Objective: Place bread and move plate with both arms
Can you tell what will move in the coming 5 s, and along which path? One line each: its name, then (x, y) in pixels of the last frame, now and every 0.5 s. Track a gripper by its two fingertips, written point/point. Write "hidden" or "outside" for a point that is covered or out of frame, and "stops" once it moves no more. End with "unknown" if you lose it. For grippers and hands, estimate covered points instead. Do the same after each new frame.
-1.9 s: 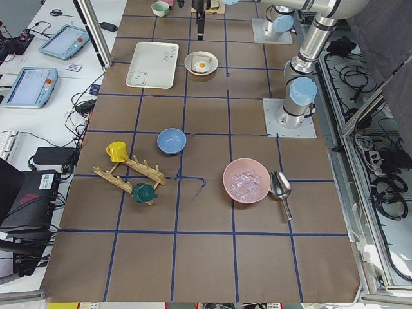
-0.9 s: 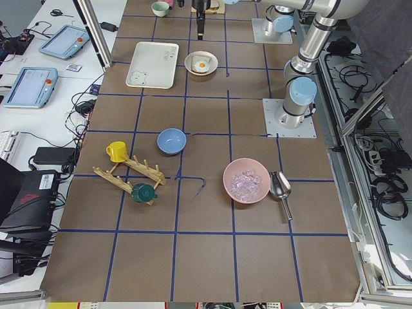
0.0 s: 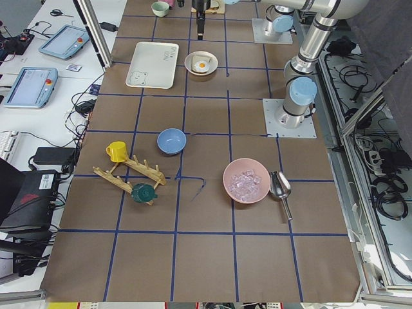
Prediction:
robot's right gripper: outside outside outside outside outside (204, 5)/outside (207, 8)/(206, 1) (209, 8)/(208, 2) (210, 7)/(210, 3) (210, 5)/(210, 5) (210, 3)/(210, 3)

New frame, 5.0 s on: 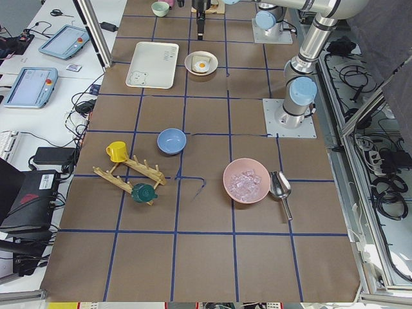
plain bread slice: (210, 6) hidden hidden hidden hidden (204, 50) (203, 53) (202, 57) stops
robot's left gripper: (200, 41)/(200, 28) (200, 41)/(200, 28) (200, 40)/(199, 28) (200, 40)/(199, 28) (200, 41)/(199, 28) (200, 41)/(199, 28) (200, 40)/(199, 28) (200, 40)/(199, 28) (200, 40)/(199, 28) (200, 41)/(199, 29) (200, 52)/(197, 39)
robot's right gripper: (210, 3)/(209, 3) outside outside outside (201, 25)/(201, 24) (206, 48)/(206, 48) (204, 55)/(204, 55) (204, 57)/(204, 56) (199, 56)/(201, 51) (190, 39)/(192, 29) (185, 4)/outside

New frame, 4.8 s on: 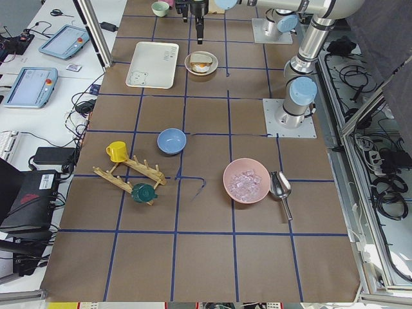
plain bread slice: (202, 59) (202, 59) (202, 59) (202, 59) (202, 59) (201, 59) (198, 57) (193, 56) (188, 54) (172, 56) (156, 58)
cream plate with egg on toast: (201, 63) (201, 63) (201, 63) (201, 63) (201, 63) (200, 63) (197, 62) (192, 59) (187, 56) (171, 58) (154, 60)
robot's left gripper: (200, 45)/(199, 33) (200, 62)/(197, 50) (204, 79)/(201, 67) (204, 81)/(201, 70) (203, 79)/(202, 73) (201, 76)/(201, 75) (200, 74)/(200, 74) (200, 71)/(200, 71) (191, 68)/(191, 67) (169, 67)/(169, 66) (157, 71)/(157, 71)
robot's right gripper: (186, 22)/(187, 12) outside outside stops

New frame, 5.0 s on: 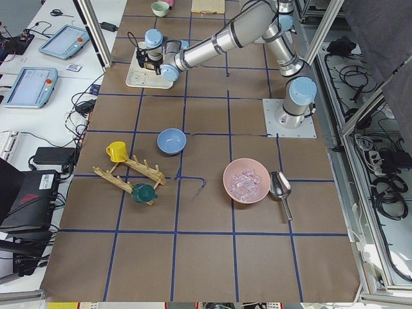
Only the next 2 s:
robot's left gripper: (157, 72)/(157, 71) (157, 72)/(156, 68) (172, 60)/(170, 46) (201, 43)/(200, 29) (204, 42)/(203, 29)

